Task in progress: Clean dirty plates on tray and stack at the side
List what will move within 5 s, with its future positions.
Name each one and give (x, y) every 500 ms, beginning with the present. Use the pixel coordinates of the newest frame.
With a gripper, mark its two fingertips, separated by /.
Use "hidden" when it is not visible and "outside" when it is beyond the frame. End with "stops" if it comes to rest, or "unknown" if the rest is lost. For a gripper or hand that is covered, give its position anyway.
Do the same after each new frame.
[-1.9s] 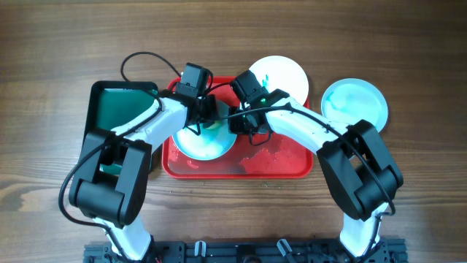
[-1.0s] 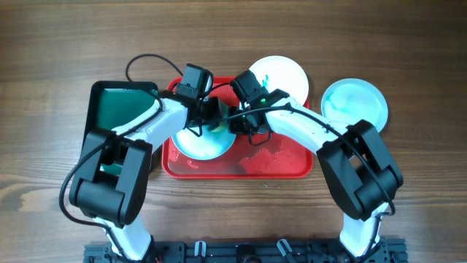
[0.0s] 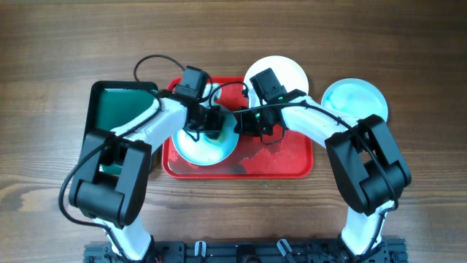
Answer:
light blue plate: (206, 134) (205, 133) (205, 131) (203, 135) (201, 131) (204, 133) (205, 134) (204, 135) (215, 141) (238, 139) (266, 122)
green sponge: (213, 132) (217, 126) (222, 119) (215, 155) (187, 133) (214, 145) (207, 148) (192, 148) (192, 120) (196, 95) (193, 103)
robot's left gripper: (221, 126)/(221, 126) (184, 114)/(184, 114) (224, 116)/(224, 116) (221, 150)/(222, 150) (176, 127)/(176, 127) (225, 141)/(225, 141) (219, 114)/(219, 114) (181, 135)/(181, 135) (210, 89)/(210, 89) (195, 82)/(195, 82) (193, 95)/(193, 95)
robot's right gripper: (236, 131)/(236, 131) (234, 130)/(234, 130) (235, 131)/(235, 131) (233, 132)/(234, 132) (233, 132)/(233, 132) (234, 131)/(235, 131) (236, 128)/(237, 128) (234, 131)/(234, 131) (237, 141)/(238, 141) (276, 134)/(276, 134) (312, 117)/(312, 117)

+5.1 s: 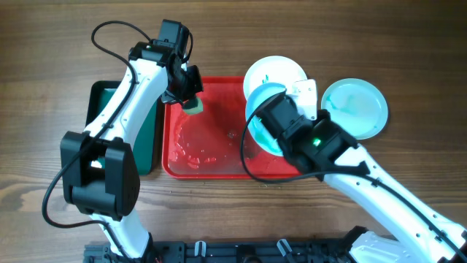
light blue plate: (272, 119) (281, 114) (291, 108) (298, 104) (299, 104) (267, 124) (276, 113) (331, 94) (353, 105) stops
robot's right gripper: (310, 116)/(310, 116) (322, 109)/(322, 109) (322, 95)/(323, 95) (311, 91)/(311, 91) (314, 87)/(314, 87) (265, 114)/(266, 114) (291, 102)/(291, 102) (388, 107)/(388, 107) (375, 115)/(382, 120) (305, 92)/(315, 95) (298, 104)/(303, 106)

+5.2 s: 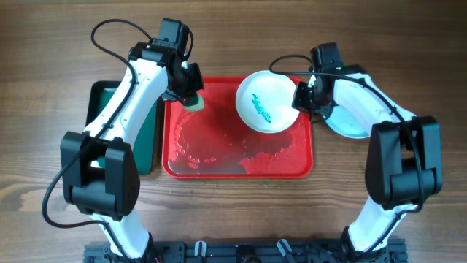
white plate: (268, 102) (243, 130) (244, 130) (227, 115) (218, 111) (217, 115) (216, 117) (211, 120) (213, 122) stops
green sponge: (193, 103) (193, 103) (193, 103) (193, 103) (196, 111) (207, 120) (216, 124) (201, 119) (218, 123) (210, 127) (213, 132)
robot's left gripper: (194, 91)/(194, 91) (194, 91)/(194, 91) (194, 92)/(194, 91) (194, 92)/(194, 92) (195, 101)/(196, 101) (204, 111)/(205, 111) (225, 116)/(225, 116) (199, 112)/(199, 112) (232, 125)/(232, 125) (202, 113)/(202, 113) (225, 134)/(225, 134)
robot's right gripper: (299, 109)/(300, 109) (267, 130)/(277, 130) (265, 115)/(270, 112) (260, 117)/(260, 117) (248, 113)/(248, 113) (246, 117)/(246, 117) (244, 118)/(245, 118) (241, 121)/(241, 121) stops

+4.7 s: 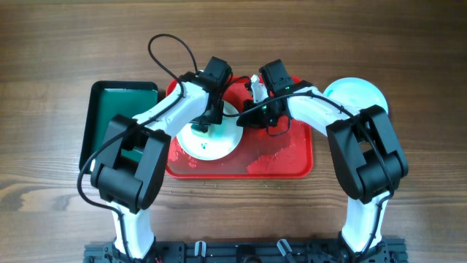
white plate: (209, 129) (214, 121) (213, 126) (213, 131) (216, 121) (216, 123) (216, 122) (217, 121) (216, 131) (217, 123) (216, 125)
green sponge: (201, 129) (218, 133) (216, 138) (212, 143) (210, 128) (217, 144) (222, 130) (225, 119) (224, 134) (219, 118) (228, 129)
robot's left gripper: (206, 121)/(206, 121) (226, 126)/(226, 126) (187, 114)/(187, 114) (219, 138)/(219, 138) (211, 116)/(211, 116) (214, 135)/(214, 135) (236, 121)/(236, 121) (216, 103)/(216, 103) (239, 132)/(240, 132) (205, 105)/(205, 105) (211, 134)/(211, 134)
robot's right gripper: (239, 123)/(239, 123) (242, 120)/(242, 120) (238, 122)/(239, 122) (241, 123)/(242, 123) (245, 119)/(245, 119) (245, 120)/(245, 120) (248, 116)/(249, 116) (245, 121)/(246, 121) stops

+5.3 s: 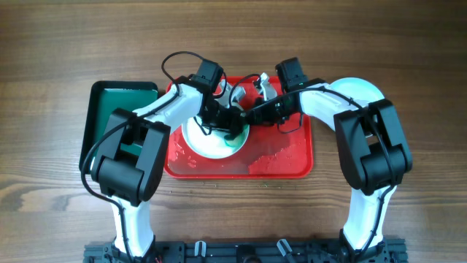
white plate: (215, 127) (212, 125) (211, 126) (210, 127) (214, 127) (234, 121) (255, 115) (268, 109) (277, 104) stops
green sponge: (233, 137) (212, 121) (207, 119) (206, 119) (205, 118) (204, 115) (203, 111) stops
robot's left gripper: (241, 130)/(241, 130) (202, 108)/(202, 108) (227, 131)/(227, 131) (221, 107)/(221, 107) (203, 118)/(203, 118) (241, 128)/(241, 128) (203, 91)/(203, 91) (204, 99)/(204, 99) stops
robot's right gripper: (244, 122)/(244, 122) (242, 121)/(243, 121) (243, 122)/(243, 122) (244, 120)/(244, 120) (241, 122)/(242, 122) (242, 123)/(243, 123) (269, 120)/(269, 120) (314, 112)/(315, 112) (297, 103)/(297, 103) (297, 95)/(297, 95) (293, 96)/(293, 96)

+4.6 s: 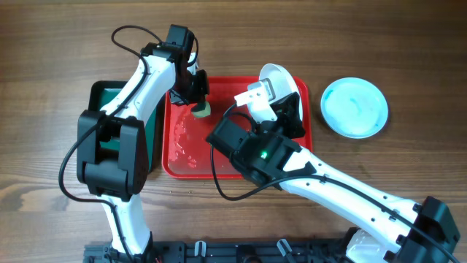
white plate: (282, 99) (278, 102) (252, 117) (256, 109) (291, 108) (326, 107) (354, 107) stops
green sponge: (201, 110) (201, 110) (201, 110) (201, 110) (182, 111) (164, 113) (146, 116) (137, 123) stops
robot's left gripper: (203, 99)/(203, 99) (203, 99)/(203, 99) (203, 99)/(203, 99) (203, 99)/(203, 99) (203, 99)/(203, 99) (201, 102)/(202, 102) (138, 104)/(138, 104) (119, 123)/(146, 109) (126, 67)/(158, 44) (133, 66)/(164, 44) (134, 66)/(164, 44)
robot's right gripper: (296, 94)/(296, 94) (292, 96)/(292, 96) (270, 108)/(270, 108) (292, 96)/(292, 96) (393, 104)/(394, 104) (369, 99)/(387, 113) (296, 96)/(321, 100) (287, 99)/(313, 101) (301, 80)/(339, 78) (322, 84)/(363, 87) (317, 126)/(353, 120)

